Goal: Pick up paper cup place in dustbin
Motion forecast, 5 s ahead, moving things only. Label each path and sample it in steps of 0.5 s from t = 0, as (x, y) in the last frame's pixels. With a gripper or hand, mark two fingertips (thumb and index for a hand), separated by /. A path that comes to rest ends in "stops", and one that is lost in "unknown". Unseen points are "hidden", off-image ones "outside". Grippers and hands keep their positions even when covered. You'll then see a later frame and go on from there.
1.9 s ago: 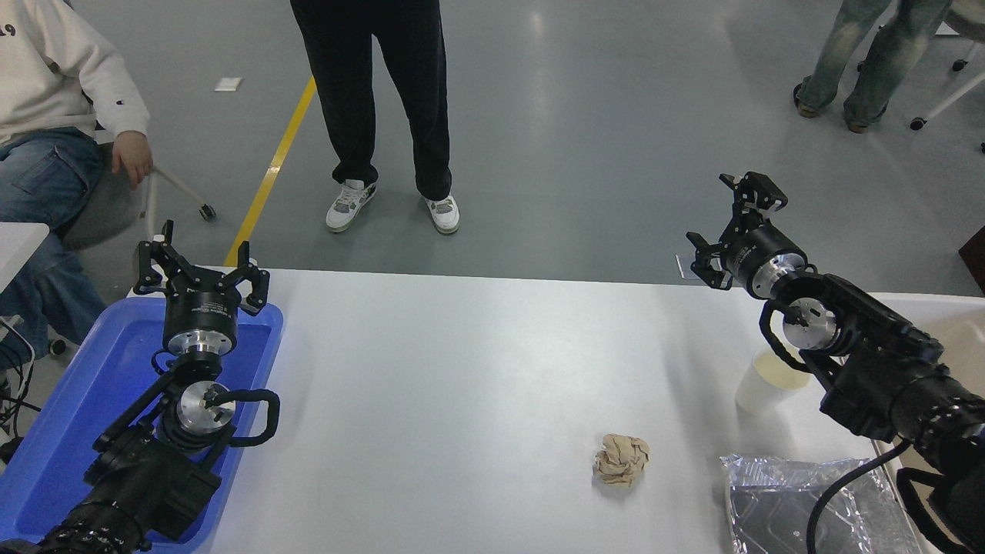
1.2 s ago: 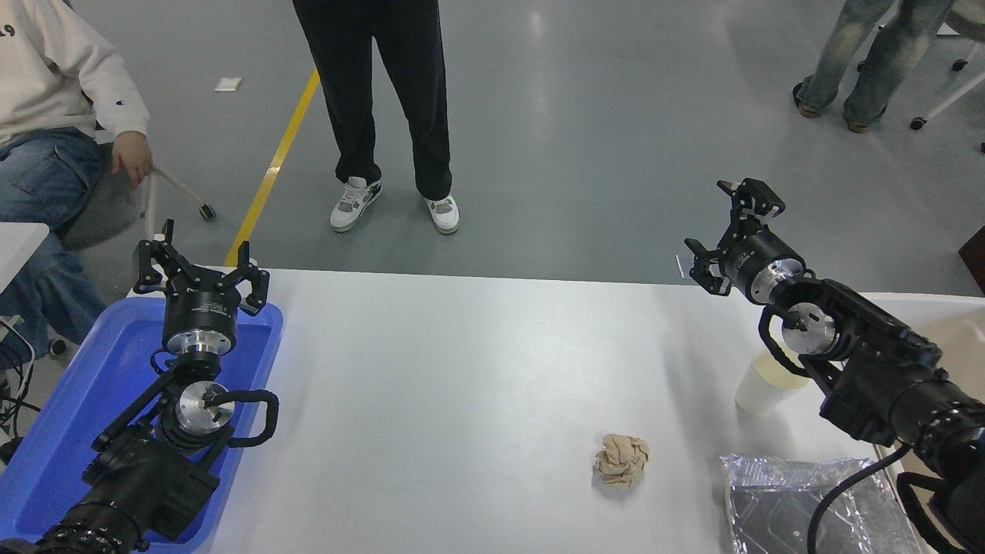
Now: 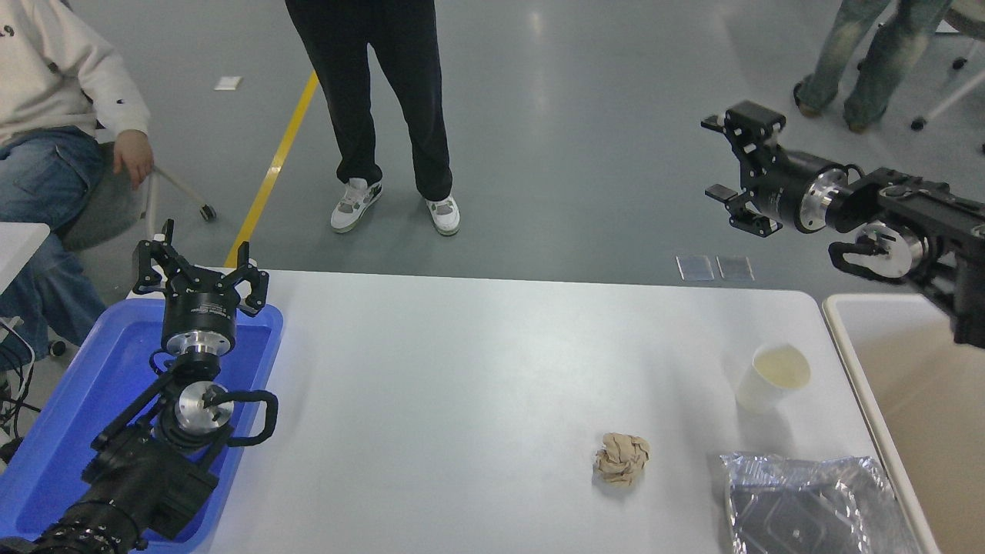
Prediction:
right gripper: (702, 123)/(705, 191) (702, 183)/(746, 226) (709, 266)/(776, 277) (710, 319)/(788, 317) (719, 328)/(803, 330) (747, 313)/(832, 304) (799, 281)/(872, 267) (797, 307)/(858, 299) (788, 338)/(829, 334) (779, 355)/(813, 357) (771, 361)/(803, 366)
standing person's left hand: outside outside outside outside outside outside outside (260, 10)/(254, 21) (357, 35)/(353, 49) (395, 40)/(390, 52) (554, 49)/(546, 60)

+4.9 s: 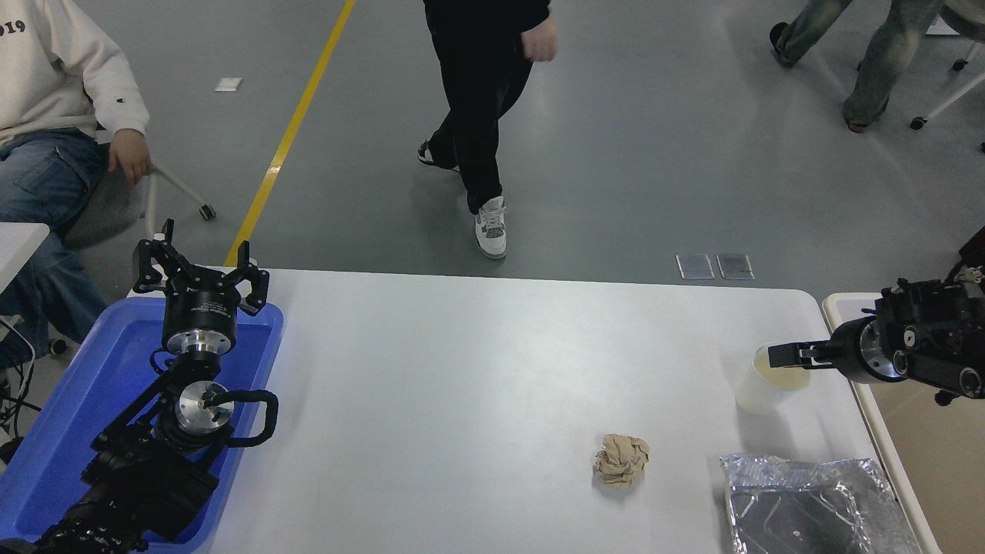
white paper cup: (771, 379) (775, 379) (782, 372) (802, 332) (845, 258) (931, 189) hidden hidden hidden (979, 400) (973, 451)
right gripper: (769, 360)/(803, 365) (781, 367)/(796, 373) (793, 363)/(796, 371) (818, 320)/(819, 331) (876, 236)/(869, 256) outside outside outside outside outside outside
seated person's right hand: (111, 171)/(131, 185) (110, 171)/(131, 185) (109, 171)/(131, 185) (109, 171)/(131, 185) (110, 171)/(131, 185) (110, 171)/(131, 186) (108, 172)/(129, 187) (112, 170)/(131, 185) (92, 148)/(96, 166) (68, 132)/(56, 145) (84, 123)/(68, 145)
seated person's left hand: outside outside outside outside outside outside outside outside outside (20, 114)/(46, 117) (66, 131)/(80, 153)

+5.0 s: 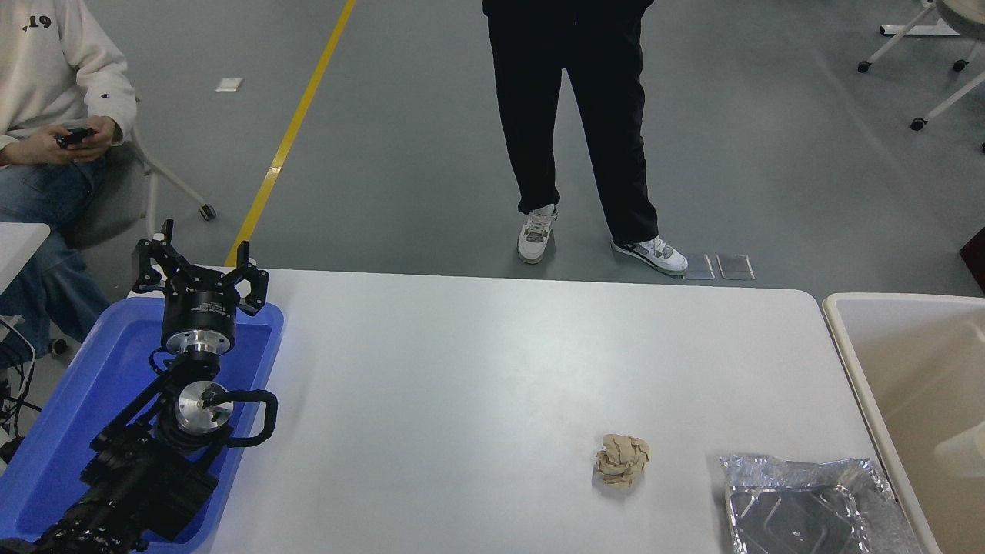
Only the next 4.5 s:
right gripper: outside outside (974, 325)/(979, 357) (921, 166)/(897, 238) (910, 89)/(910, 168) (889, 121)/(929, 186) (793, 141)/(866, 179) (703, 235)/(790, 234) (679, 312)/(772, 293) (691, 326)/(788, 318)
seated person's right hand: (83, 123)/(68, 145) (110, 123)/(86, 142) (126, 69)/(104, 86) (101, 29)/(66, 46) (79, 25)/(53, 45) (79, 42)/(55, 52) (89, 33)/(53, 58) (89, 50)/(56, 66) stops
seated person's left hand: (66, 131)/(80, 152) (39, 144)/(71, 166) (75, 148)/(92, 166) (99, 155)/(109, 169) stops

